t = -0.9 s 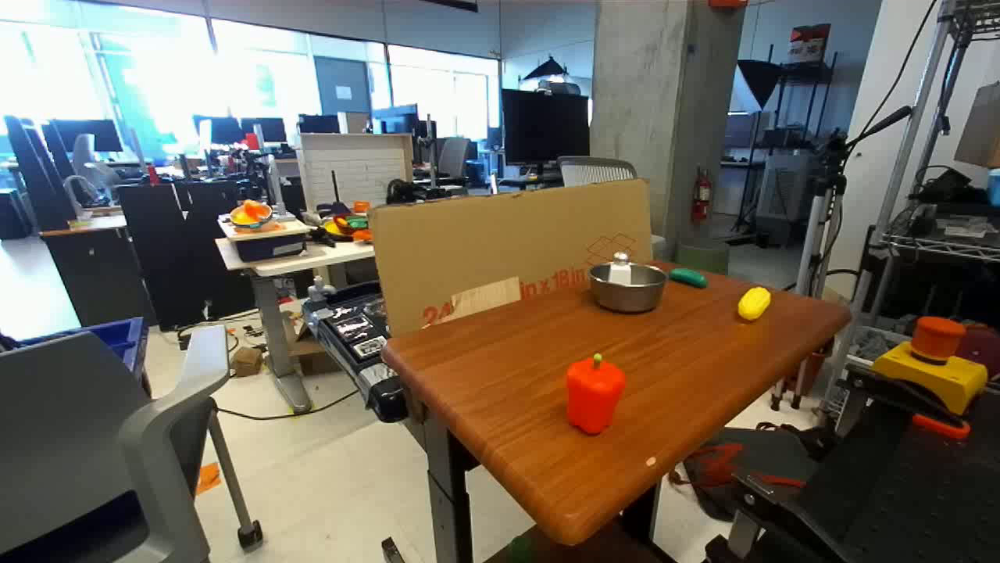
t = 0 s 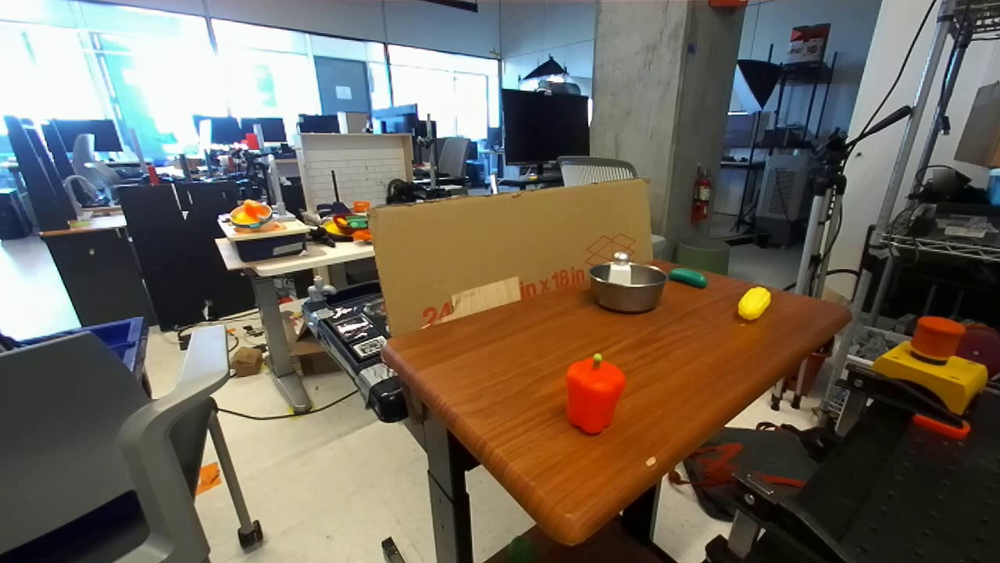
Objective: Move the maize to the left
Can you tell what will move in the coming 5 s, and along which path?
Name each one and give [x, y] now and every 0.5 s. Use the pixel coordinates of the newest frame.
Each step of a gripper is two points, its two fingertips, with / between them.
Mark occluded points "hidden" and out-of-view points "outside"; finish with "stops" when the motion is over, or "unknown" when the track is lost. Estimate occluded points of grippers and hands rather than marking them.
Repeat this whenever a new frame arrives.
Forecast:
yellow toy maize cob: [755, 303] [755, 303] [755, 303] [755, 303] [755, 303] [755, 303] [754, 303] [755, 300] [732, 305] [695, 315] [658, 325]
gripper: outside [998, 98]/[931, 71] [915, 167]/[830, 158] [855, 217]/[777, 213] [820, 264]/[749, 262] [788, 288]/[723, 286] [777, 311]/[726, 312] [763, 311]/[739, 311] [754, 295]/[731, 299] [696, 300]/[673, 304] [654, 331]/[629, 336]

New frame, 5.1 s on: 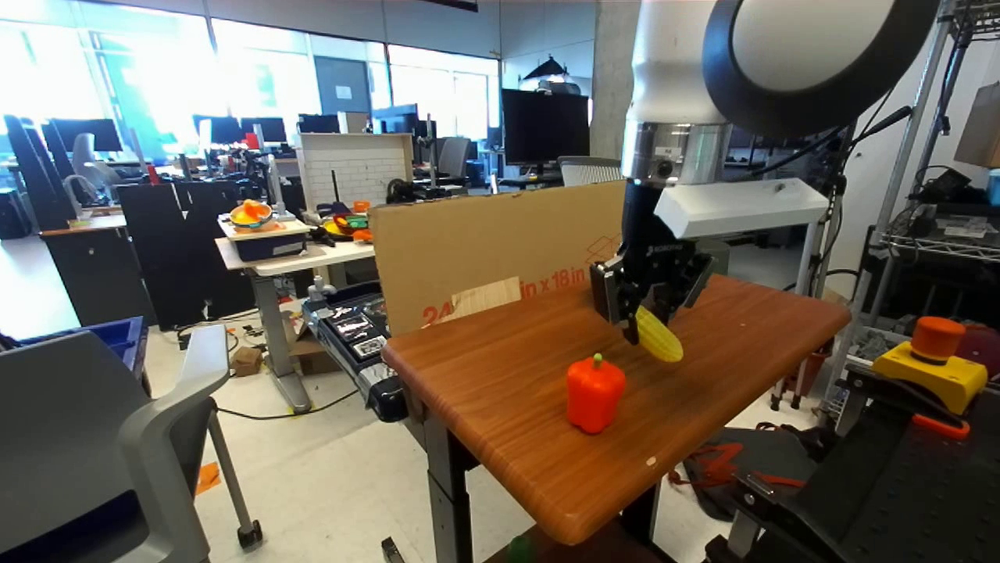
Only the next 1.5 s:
gripper: [652, 337]/[628, 342] [651, 353]/[629, 362] [673, 344]/[622, 365] [735, 297]/[684, 314]

